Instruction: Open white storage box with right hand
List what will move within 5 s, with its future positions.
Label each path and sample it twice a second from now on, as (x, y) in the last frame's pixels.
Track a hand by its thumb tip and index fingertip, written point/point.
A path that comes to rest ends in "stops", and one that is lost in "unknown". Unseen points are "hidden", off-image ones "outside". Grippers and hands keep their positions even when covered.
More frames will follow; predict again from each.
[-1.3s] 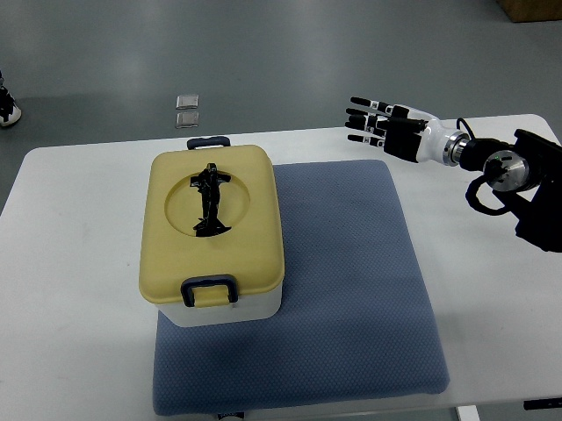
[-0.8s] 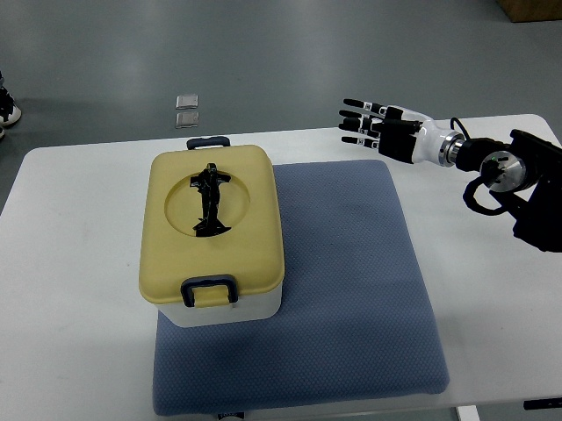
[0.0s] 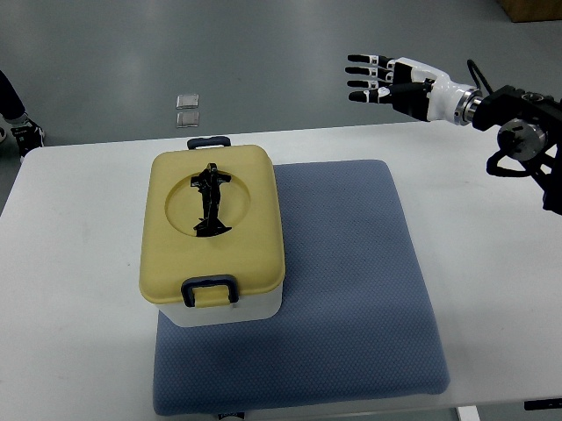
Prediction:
yellow lid with black handle: (212, 222) (212, 222) (212, 222) (212, 222) (212, 222) (212, 222) (212, 222) (215, 221) (214, 213) (264, 176) (326, 134)
white and black robot hand: (376, 93)/(350, 96) (329, 121)/(282, 112) (282, 149)/(214, 128) (235, 177)/(146, 144) (232, 197)/(144, 183) (233, 203)/(154, 192) (228, 198)/(175, 195) (220, 190)/(201, 200) (210, 178)/(191, 189) (263, 133)/(240, 142) (334, 86)/(308, 92)

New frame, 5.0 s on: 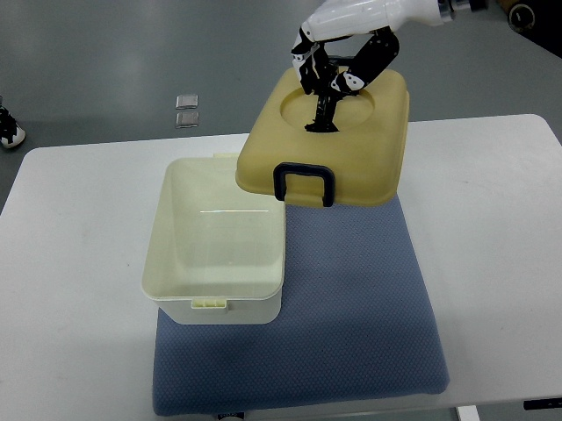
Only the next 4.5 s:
yellow lid with black handle: (327, 134) (352, 157) (377, 181) (374, 200) (364, 224) (362, 235) stops
white and black robot hand: (335, 86)/(308, 91) (362, 114)/(338, 117) (389, 141)/(367, 144) (387, 165)/(365, 166) (379, 191)/(340, 177) (382, 200)/(317, 161) (392, 188)/(330, 150) (385, 158)/(334, 125) (378, 129)/(338, 99) (372, 103)/(342, 75)

